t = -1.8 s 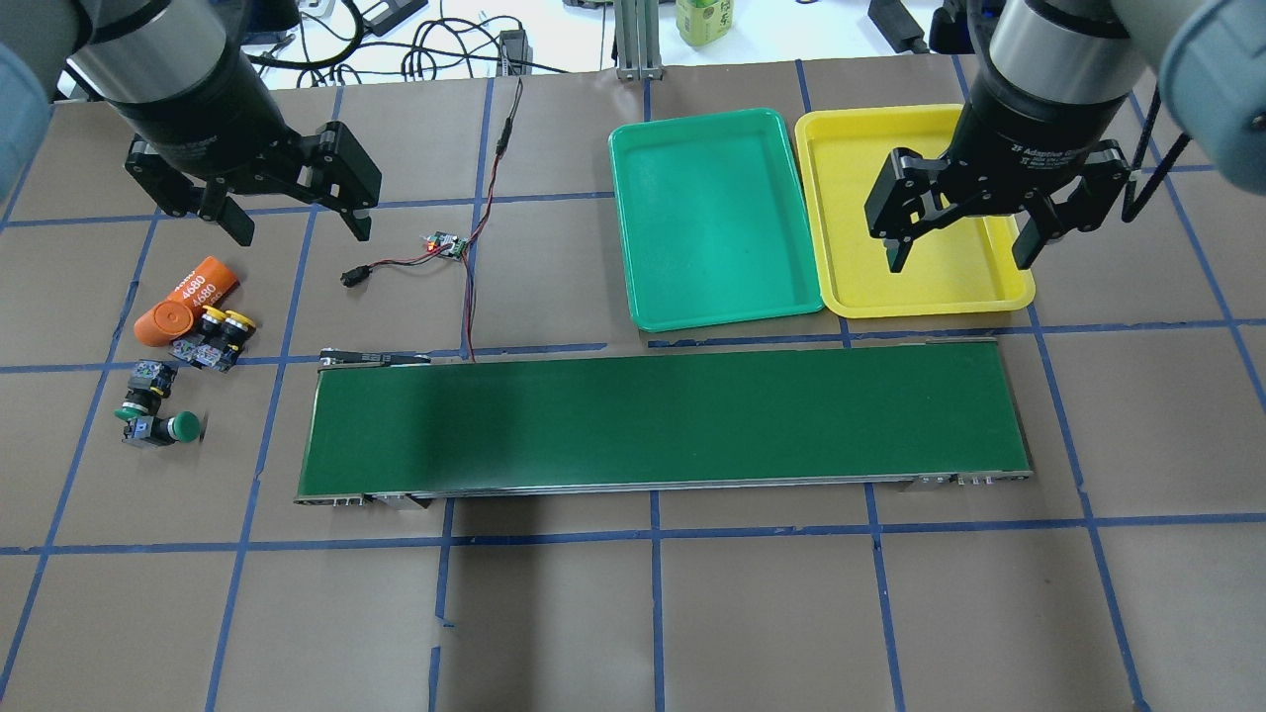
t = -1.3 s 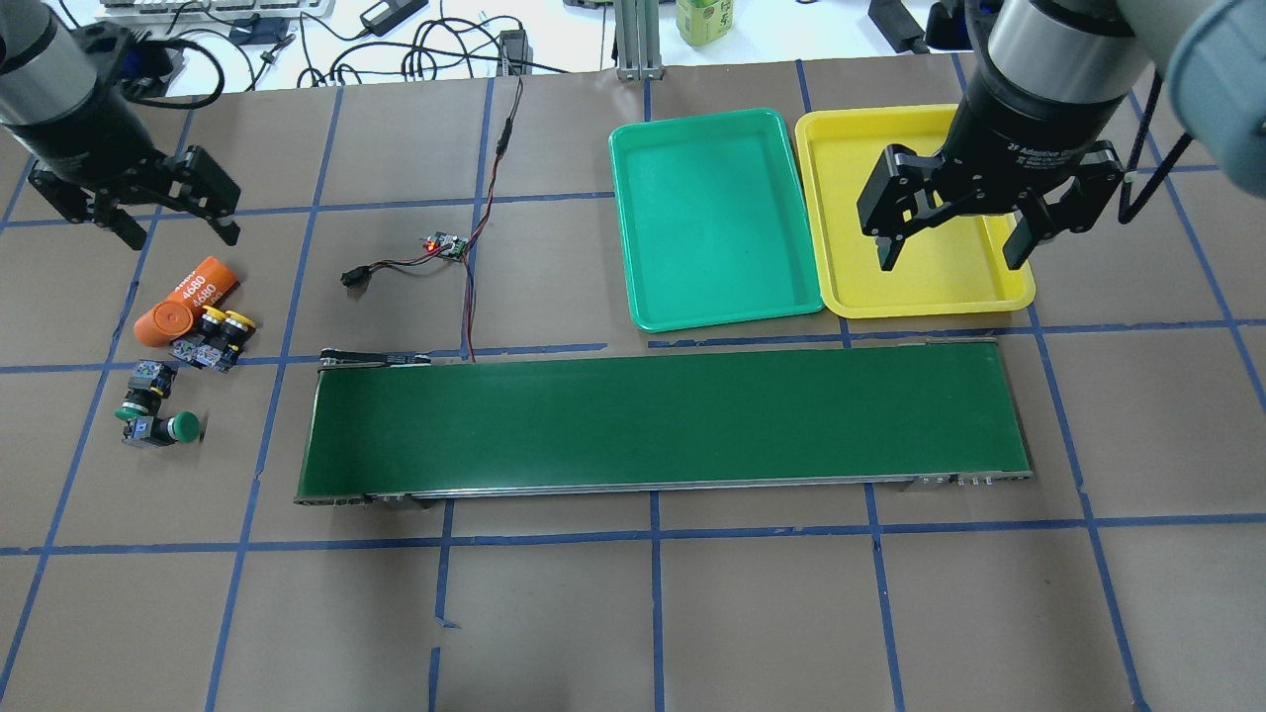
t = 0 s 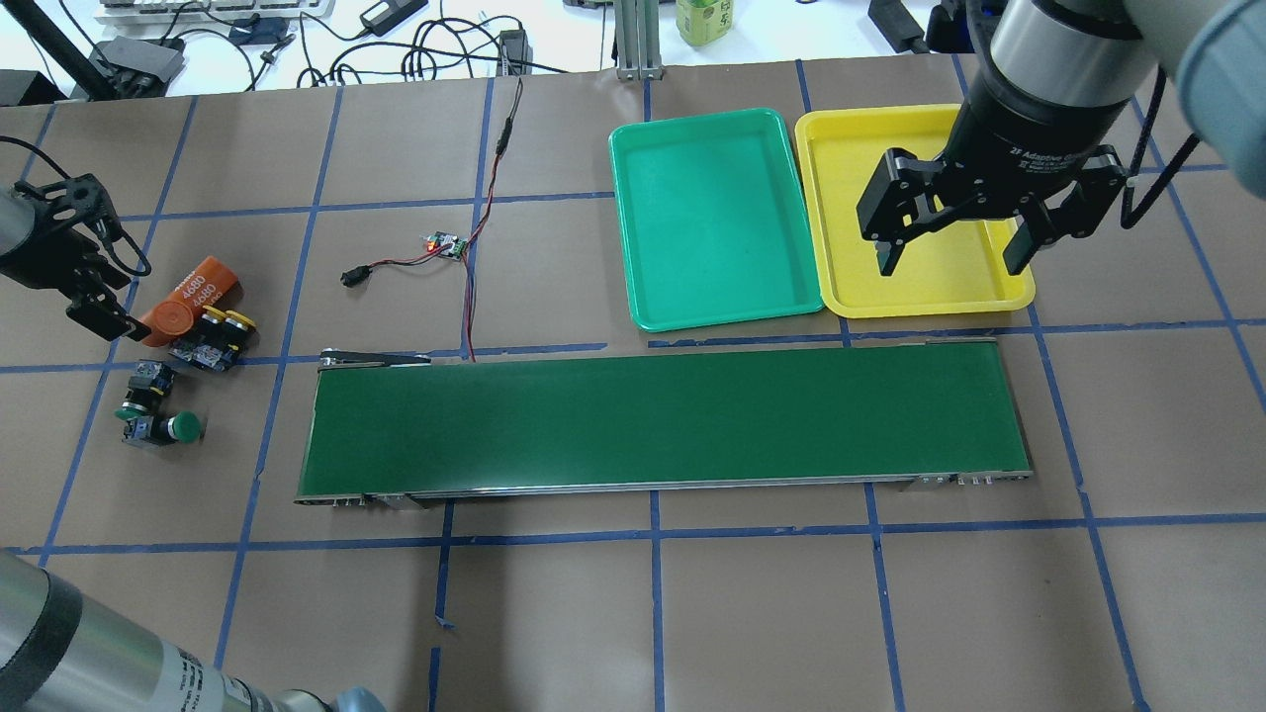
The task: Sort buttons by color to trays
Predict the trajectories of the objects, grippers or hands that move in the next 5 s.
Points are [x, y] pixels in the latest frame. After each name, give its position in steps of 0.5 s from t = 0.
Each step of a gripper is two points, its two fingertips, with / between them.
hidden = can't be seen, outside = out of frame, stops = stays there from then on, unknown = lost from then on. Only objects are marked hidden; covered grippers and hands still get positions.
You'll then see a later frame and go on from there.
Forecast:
plain orange cylinder: [164, 322] [164, 322] [159, 323] [150, 320] [153, 314] [275, 337] [332, 363] [387, 390] [436, 411] [451, 411] [465, 411]
robot's left gripper: [120, 289]/[140, 336] [140, 293]/[150, 346] [164, 294]/[171, 338] [157, 295]/[162, 324] [164, 288]/[172, 316] [291, 307]/[301, 337] [385, 370]/[396, 406] [417, 388]/[427, 429] [422, 372]/[453, 439] [303, 325]/[356, 363] [173, 241]/[233, 259]

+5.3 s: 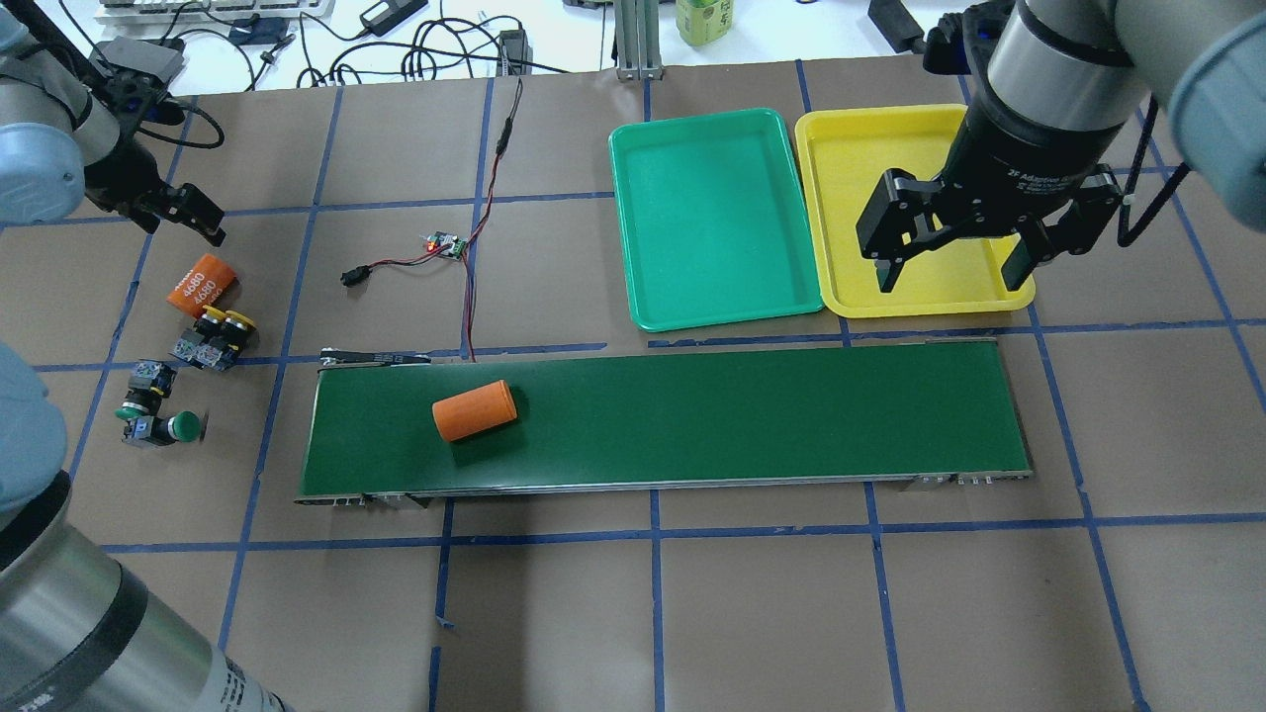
plain orange cylinder: [475, 411] [491, 411] [505, 410] [521, 409] [535, 409] [549, 409] [564, 408] [578, 407] [591, 407] [607, 406] [622, 405]
orange cylinder marked 4680: [202, 285] [202, 285] [199, 289] [196, 292] [200, 279] [207, 258] [307, 306] [382, 377] [418, 410] [437, 416] [452, 415]
robot's left gripper: [146, 234]/[208, 243] [146, 264]/[206, 266] [161, 280]/[219, 280] [159, 282]/[217, 282] [180, 291]/[216, 294] [179, 257]/[210, 264] [301, 296]/[327, 317] [396, 374]/[408, 407] [422, 401]/[430, 439] [385, 343]/[405, 413] [196, 304]/[242, 343]

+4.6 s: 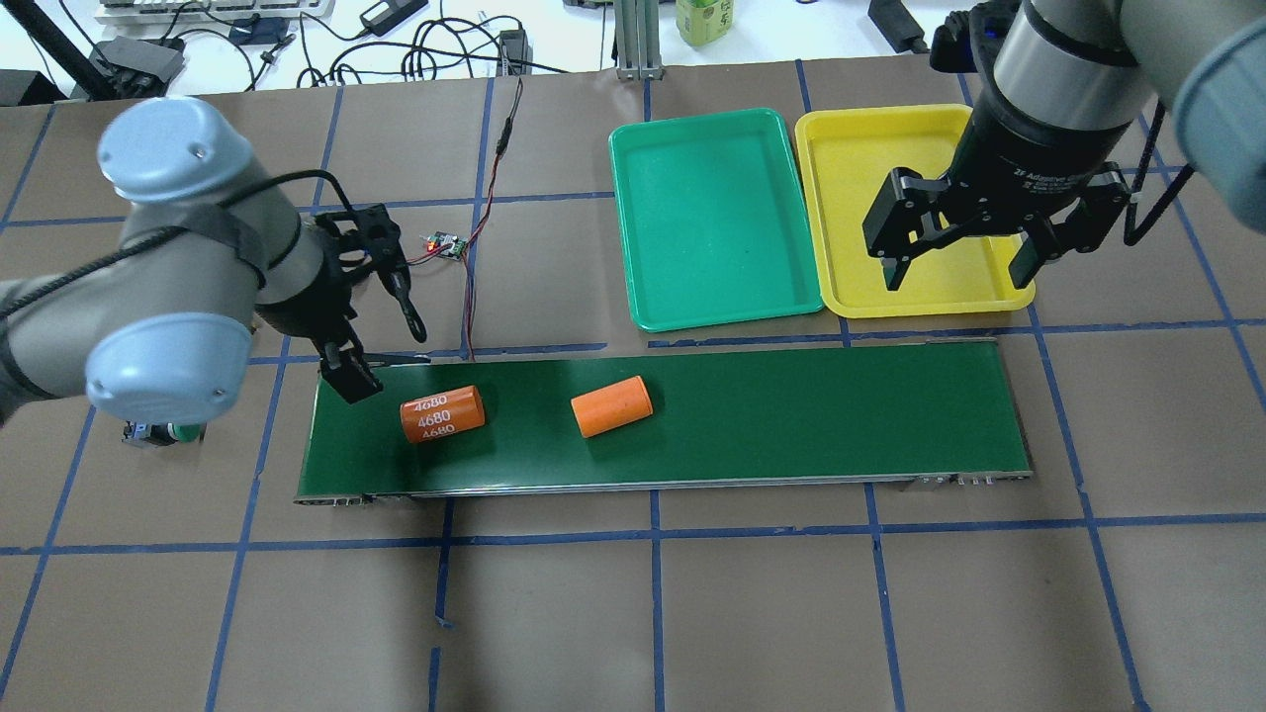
plain orange cylinder: [611, 405] [625, 405] [638, 405] [649, 405] [664, 404] [678, 403] [692, 403] [712, 401] [728, 401] [744, 401] [758, 401]
orange cylinder marked 4680: [441, 415] [455, 415] [468, 415] [479, 415] [494, 414] [508, 413] [522, 413] [540, 411] [558, 411] [574, 411] [587, 411]
green push button: [162, 429] [162, 429] [162, 429] [162, 429] [162, 429] [162, 424] [212, 413] [335, 404] [399, 414] [441, 418] [460, 419]
robot's left gripper: [349, 326]/[374, 392] [168, 309]/[218, 339] [117, 378]/[160, 401] [146, 391]/[160, 442] [165, 407]/[169, 463] [177, 417]/[180, 440] [191, 411]/[196, 434] [348, 397]/[354, 421] [416, 405]/[427, 441] [343, 341]/[372, 403] [129, 321]/[176, 358]

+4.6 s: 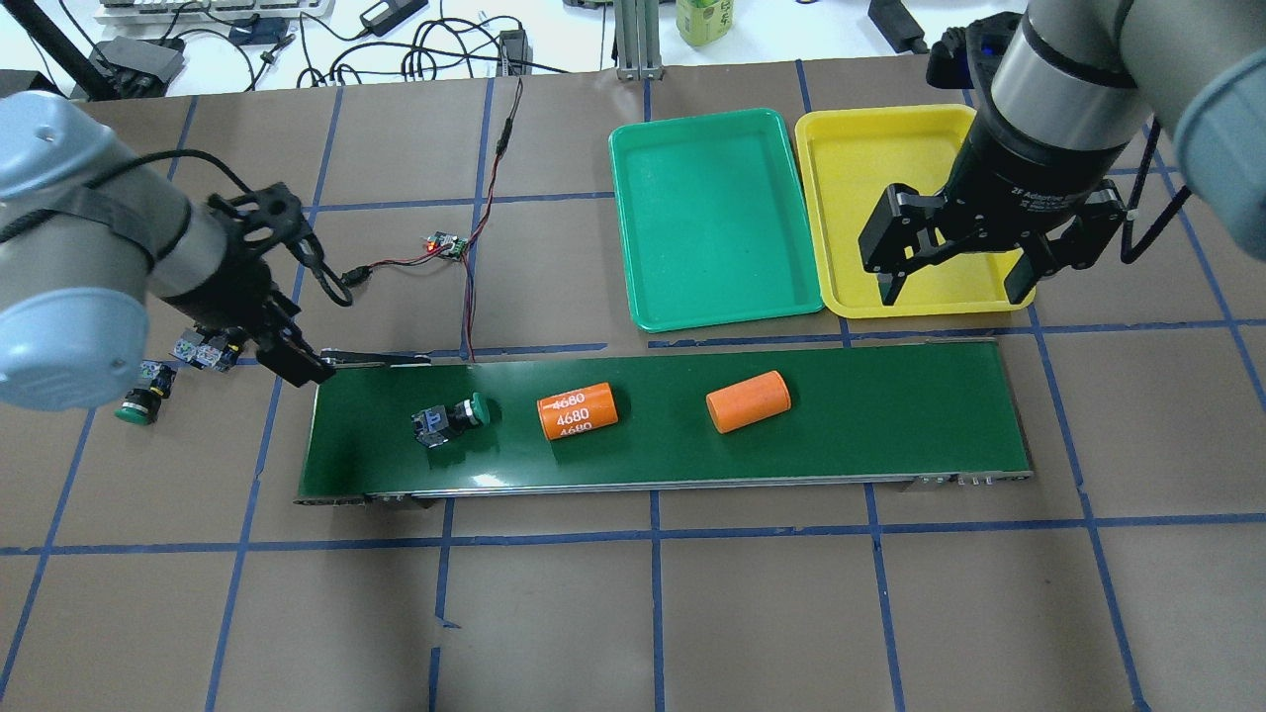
plain orange cylinder: [748, 401] [761, 400] [775, 399] [791, 398] [808, 398] [823, 397] [838, 396] [854, 396] [869, 395] [884, 394] [899, 393]
orange cylinder marked 4680: [578, 411] [589, 411] [603, 411] [619, 410] [636, 410] [651, 409] [666, 408] [682, 407] [697, 406] [712, 405] [726, 405]
green push button: [451, 419] [463, 419] [476, 419] [493, 418] [509, 417] [524, 417] [538, 417] [553, 416] [568, 415] [583, 415] [598, 415]
green push button: [144, 392] [144, 392] [144, 391] [142, 391] [141, 390] [220, 382] [319, 374] [385, 387] [414, 403] [430, 403] [446, 403]
robot's left gripper: [297, 323]/[330, 380] [98, 327]/[147, 360] [84, 358]/[140, 375] [120, 373]/[177, 382] [129, 373]/[165, 377] [142, 352]/[170, 354] [282, 333]/[316, 331] [381, 381]/[415, 377] [341, 358]/[416, 348] [217, 289]/[288, 288] [134, 293]/[196, 300]
robot's right gripper: [889, 294]/[1004, 293] [887, 302]/[1001, 301] [887, 304]/[1000, 304] [886, 306]/[1000, 306] [886, 309]/[1000, 308] [885, 308]/[999, 308] [883, 304]/[997, 305] [883, 291]/[998, 302] [872, 257]/[980, 286] [865, 239]/[964, 285] [815, 241]/[894, 308]

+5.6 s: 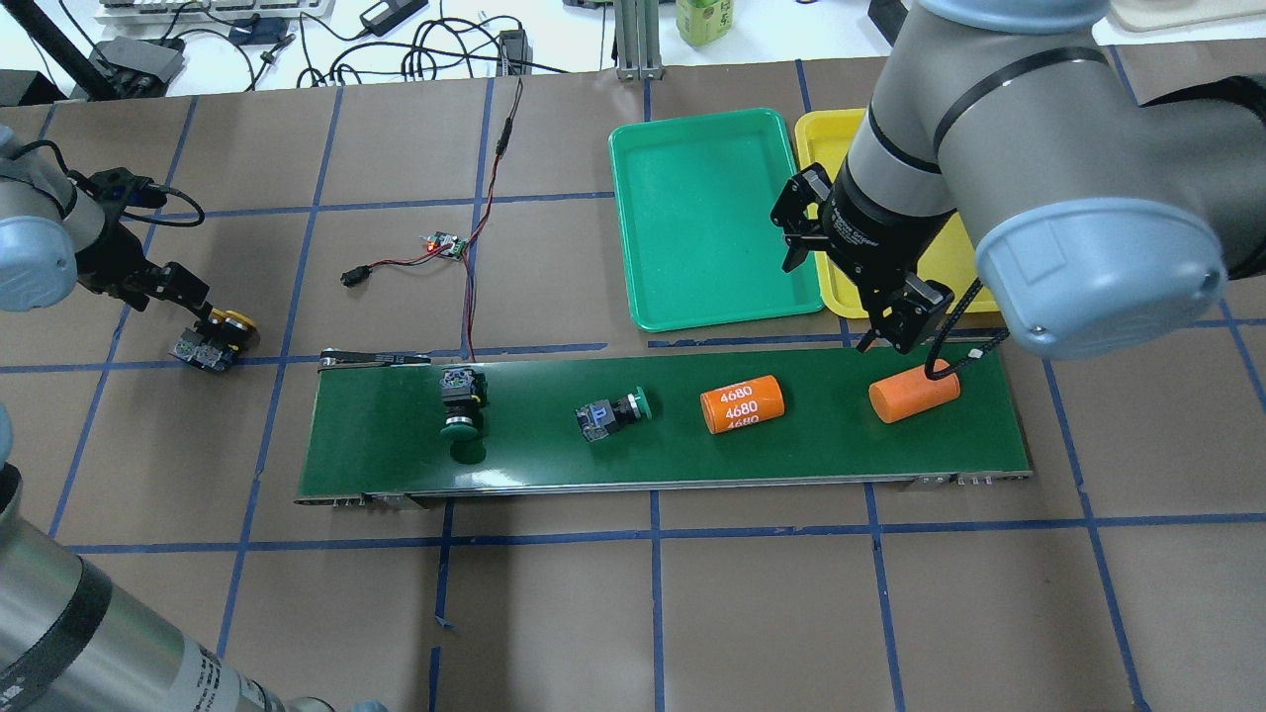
plain orange cylinder: [914, 392] [932, 390] [950, 390] [964, 390] hidden hidden [1021, 389] [1054, 372] [1075, 362] stops
orange cylinder marked 4680: [742, 405] [761, 404] [778, 403] [794, 402] [810, 401] [827, 401] [844, 400] [859, 400] [872, 400] [894, 397] [915, 395]
green push button: [613, 413] [633, 413] [649, 411] [665, 411] [682, 410] [699, 409] [716, 409] [729, 409] [741, 409] [761, 409] [772, 374]
green push button: [461, 403] [480, 402] [495, 401] [511, 401] [527, 400] [542, 400] [558, 400] [570, 400] [583, 398] [603, 398] [623, 397]
yellow push button: [200, 334] [200, 334] [199, 334] [192, 334] [182, 322] [210, 328] [342, 387] [391, 412] [424, 424] [444, 423] [465, 423]
robot's left gripper: [146, 312]/[205, 318] [156, 320]/[213, 326] [158, 319]/[215, 326] [173, 329]/[216, 335] [175, 328]/[196, 330] [202, 312]/[227, 312] [345, 385]/[373, 382] [401, 416]/[429, 413] [344, 369]/[418, 361] [237, 297]/[310, 294] [184, 316]/[246, 324]
robot's right gripper: [795, 273]/[860, 346] [786, 285]/[846, 357] [784, 283]/[842, 354] [784, 286]/[842, 358] [781, 293]/[838, 364] [761, 321]/[814, 392] [754, 337]/[807, 404] [741, 358]/[792, 420] [734, 357]/[782, 418] [741, 366]/[787, 426] [755, 384]/[780, 416]

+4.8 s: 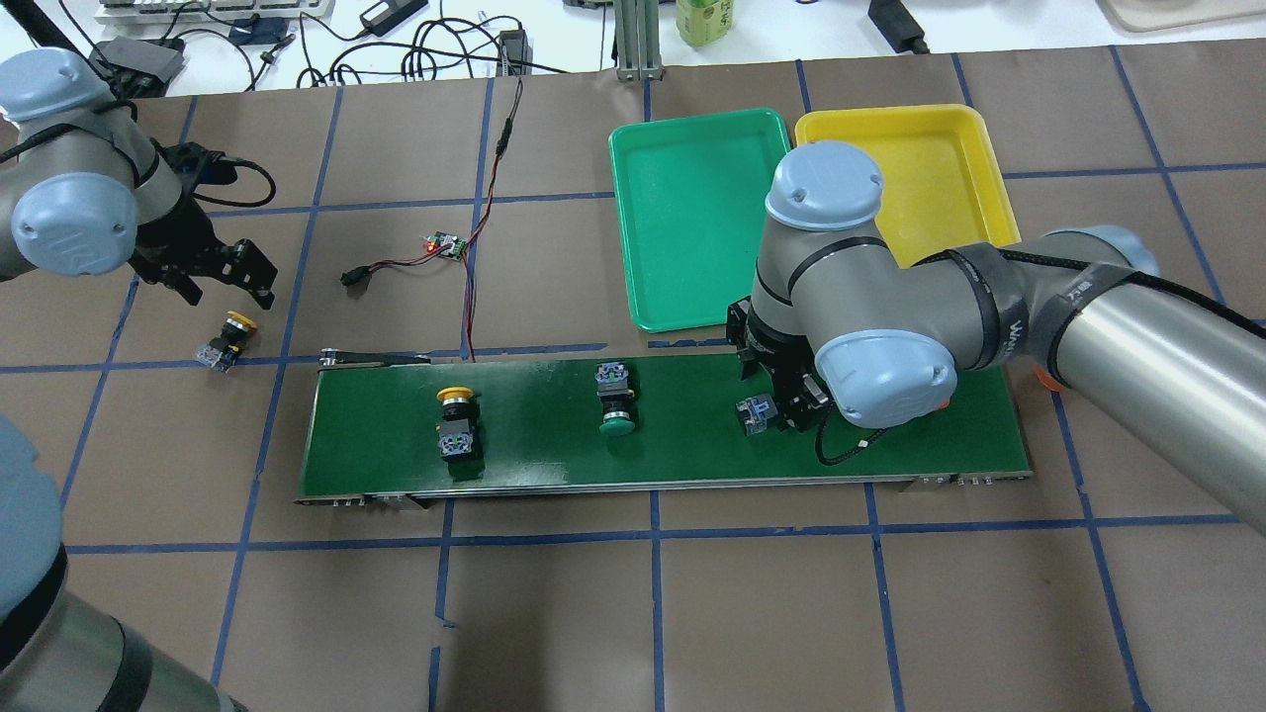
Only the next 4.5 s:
orange cylinder marked 4680: [908, 396] [922, 393] [936, 391] [951, 389] [966, 387] [982, 385] [996, 383] [1009, 381] [1040, 394] [1090, 426]
green push button: [773, 409] [770, 337] [766, 265] [763, 207] [760, 202] stops
green push button: [615, 398] [631, 397] [646, 396] [662, 395] [677, 395] [693, 394] [708, 394] [719, 393] [734, 392] [753, 392]
yellow push button: [457, 423] [472, 423] [488, 422] [504, 421] [519, 421] [535, 421] [549, 421] [560, 420] [574, 419] [593, 419]
yellow push button: [225, 342] [223, 344] [221, 345] [235, 351] [308, 375] [382, 399] [432, 413] [445, 411] [460, 411] [478, 410]
robot's left gripper: [200, 301]/[267, 304] [185, 336]/[244, 347] [201, 351]/[239, 359] [207, 361]/[237, 364] [312, 372]/[348, 367] [402, 418]/[438, 412] [375, 388]/[447, 377] [271, 266]/[365, 254] [259, 241]/[360, 229] [276, 236]/[376, 228]
robot's right gripper: [747, 369]/[789, 425] [760, 387]/[778, 407] [745, 288]/[764, 308] [748, 194]/[764, 211] [745, 172]/[766, 196] [751, 151]/[805, 197] [779, 184]/[865, 218] [755, 279]/[851, 290] [738, 325]/[825, 324] [728, 342]/[806, 337]

